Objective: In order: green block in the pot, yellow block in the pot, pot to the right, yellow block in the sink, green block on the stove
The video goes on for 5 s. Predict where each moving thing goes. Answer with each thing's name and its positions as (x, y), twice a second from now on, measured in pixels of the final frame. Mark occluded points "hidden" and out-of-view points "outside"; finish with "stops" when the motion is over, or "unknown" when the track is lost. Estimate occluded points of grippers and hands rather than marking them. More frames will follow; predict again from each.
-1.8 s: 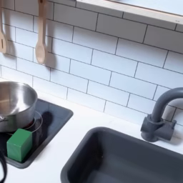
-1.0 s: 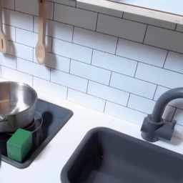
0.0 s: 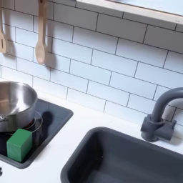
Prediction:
green block: (19, 145) (19, 145) (19, 145) (19, 145) (19, 145) (19, 145) (19, 145) (19, 145) (19, 145) (21, 147) (25, 150)
gripper: outside outside outside outside outside (6, 131) (9, 133) (13, 137) (18, 141) (24, 147) (26, 147)

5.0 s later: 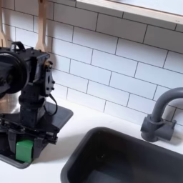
green block: (25, 150) (24, 150) (25, 137) (23, 118) (14, 100) hidden hidden (10, 107) stops
gripper: (26, 147) (25, 148) (26, 135) (29, 114) (8, 88) outside outside outside outside outside outside

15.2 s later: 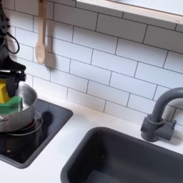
green block: (11, 106) (10, 105) (9, 105) (9, 105) (10, 108) (12, 112) (18, 117) hidden (24, 122) (24, 123) (24, 125)
yellow block: (2, 91) (6, 102) (9, 113) (9, 113) (11, 116) (14, 120) (20, 127) (24, 133) (24, 134) stops
steel pot: (11, 107) (11, 107) (11, 107) (11, 107) (13, 110) (15, 114) (19, 121) (23, 126) (23, 128) stops
gripper: outside (9, 91) (8, 94) (12, 101) (13, 107) (18, 113) (28, 120) (26, 129) (24, 126) (18, 121) (16, 128)

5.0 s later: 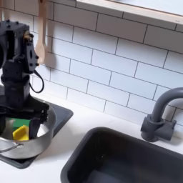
green block: (24, 125) (23, 128) (23, 128) hidden hidden (23, 128) (23, 128) (23, 128) (23, 130) (23, 133) (23, 133)
yellow block: (24, 136) (23, 138) (23, 139) (23, 139) (24, 140) (24, 140) (24, 140) (24, 140) (24, 141) (23, 143) (22, 142)
steel pot: (23, 129) (23, 133) (23, 133) (23, 133) (23, 133) (24, 133) (24, 134) (24, 134) (24, 134) stops
gripper: (16, 128) (18, 136) (20, 137) (23, 138) (23, 136) (23, 135) (20, 133) (20, 133) (21, 140) (21, 147) (21, 146)

